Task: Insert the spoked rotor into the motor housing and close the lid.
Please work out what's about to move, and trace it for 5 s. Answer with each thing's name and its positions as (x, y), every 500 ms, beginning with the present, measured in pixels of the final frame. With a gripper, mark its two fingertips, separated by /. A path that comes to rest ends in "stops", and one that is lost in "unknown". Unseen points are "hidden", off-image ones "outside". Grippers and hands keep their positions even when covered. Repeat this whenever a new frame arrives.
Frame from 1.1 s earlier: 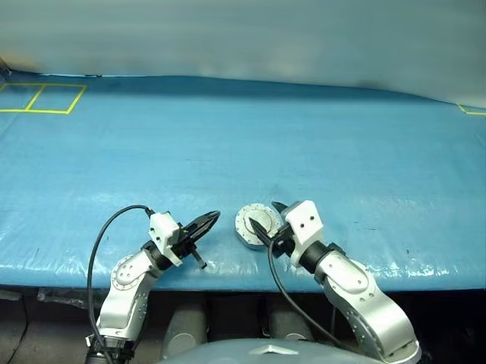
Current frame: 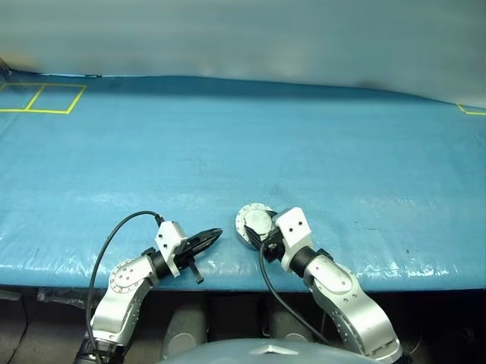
round silver motor housing with lid: (257, 225) (255, 225) (255, 224) (256, 225) (257, 226) (259, 227) (258, 227) (257, 227) (255, 227) (253, 226) (261, 205)
left gripper: (221, 229)/(222, 231) (220, 228)/(222, 230) (223, 200)/(224, 202) (233, 203)/(235, 205) (239, 209)/(241, 211) (244, 213)/(245, 215) (243, 213)/(245, 215) (243, 213)/(245, 215) (242, 212)/(241, 215) (243, 204)/(244, 206) (225, 184)/(221, 192)
right gripper: (245, 225)/(266, 211) (243, 225)/(263, 210) (242, 225)/(262, 210) (243, 227)/(266, 212) (247, 229)/(272, 216) (259, 231)/(286, 224) (265, 222)/(274, 233) (259, 222)/(264, 241) (264, 229)/(264, 244) (264, 230)/(263, 244) (272, 209)/(271, 223)

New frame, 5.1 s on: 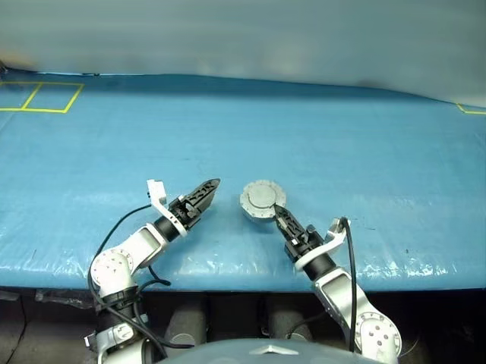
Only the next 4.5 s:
round silver motor housing with lid: (263, 200) (248, 184) (235, 193) (235, 196) (214, 179) (202, 146) (205, 147) (196, 156) stops
left gripper: (220, 179)/(216, 190) (223, 180)/(226, 199) (232, 182)/(231, 208) (235, 184)/(231, 209) (215, 166)/(213, 188) (205, 135)/(204, 153) (212, 138)/(210, 155) (203, 157)/(204, 172) (186, 177)/(204, 191) (175, 190)/(204, 202)
right gripper: (274, 204)/(273, 218) (260, 188)/(260, 202) (248, 197)/(249, 212) (248, 199)/(249, 213) (247, 201)/(266, 204) (248, 218)/(277, 207) (246, 221)/(275, 209) (241, 224)/(270, 211) (249, 223)/(279, 211) (251, 222)/(280, 210)

